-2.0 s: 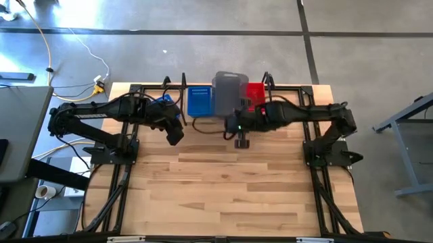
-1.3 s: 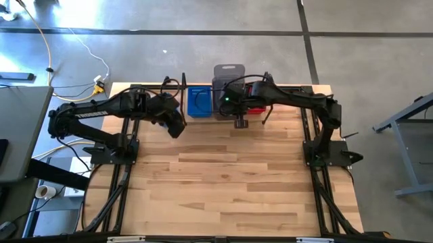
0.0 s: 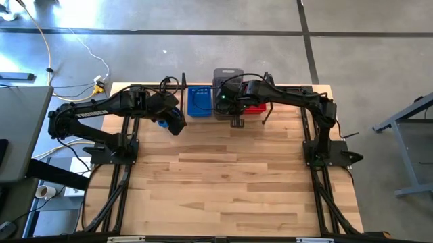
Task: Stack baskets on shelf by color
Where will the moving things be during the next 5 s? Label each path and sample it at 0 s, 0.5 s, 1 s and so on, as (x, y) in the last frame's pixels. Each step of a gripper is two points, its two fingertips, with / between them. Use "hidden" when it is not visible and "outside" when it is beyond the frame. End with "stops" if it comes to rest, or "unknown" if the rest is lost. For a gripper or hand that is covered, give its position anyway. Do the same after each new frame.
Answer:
blue plastic basket: (166, 112) (166, 112) (166, 111) (165, 111) (165, 111) (165, 111) (165, 111) (163, 112) (160, 104) (160, 84) (174, 67)
robot's left gripper: (177, 115)/(181, 119) (178, 117)/(181, 120) (173, 122)/(176, 126) (164, 131)/(167, 135) (160, 125)/(163, 129) (162, 122)/(165, 126) (162, 124)/(165, 128) (161, 128)/(161, 128) (160, 124)/(160, 124) (160, 103)/(160, 103) (171, 87)/(171, 87)
robot's right gripper: (230, 110)/(230, 109) (228, 108)/(228, 104) (227, 102)/(228, 98) (228, 102)/(230, 98) (228, 103)/(230, 98) (228, 103)/(230, 98) (228, 103)/(230, 98) (228, 103)/(230, 99) (227, 107)/(229, 103) (228, 101)/(231, 97) (235, 81)/(239, 77)

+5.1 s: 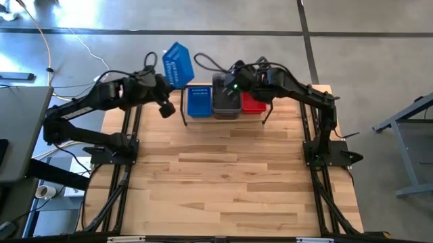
blue plastic basket: (178, 66) (197, 80) (198, 90) (199, 97) (200, 100) stops
robot's left gripper: (175, 87)/(175, 87) (190, 97)/(190, 97) (190, 105)/(190, 105) (191, 110)/(191, 110) (191, 113)/(191, 113) (191, 112)/(191, 114) (190, 111)/(190, 115) (189, 111)/(190, 115) (182, 109)/(183, 113) (171, 120)/(172, 124) (166, 131)/(166, 135)
robot's right gripper: (237, 75)/(241, 72) (245, 69)/(250, 65) (248, 67)/(252, 64) (247, 67)/(251, 64) (247, 67)/(251, 64) (247, 67)/(251, 64) (246, 70)/(250, 66) (250, 78)/(254, 74) (261, 93)/(265, 89) (264, 106)/(267, 103) (259, 115)/(261, 112)

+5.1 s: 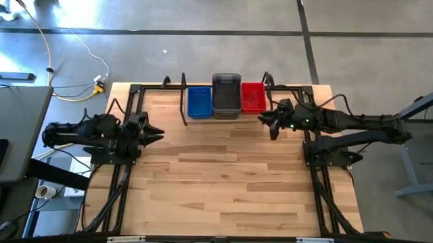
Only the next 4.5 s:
robot's left gripper: (165, 133)/(165, 137) (169, 140)/(168, 143) (172, 138)/(172, 142) stops
robot's right gripper: (258, 116)/(260, 113) (263, 122)/(264, 119) (280, 118)/(281, 114) (283, 122)/(284, 119) (273, 129)/(274, 126) stops

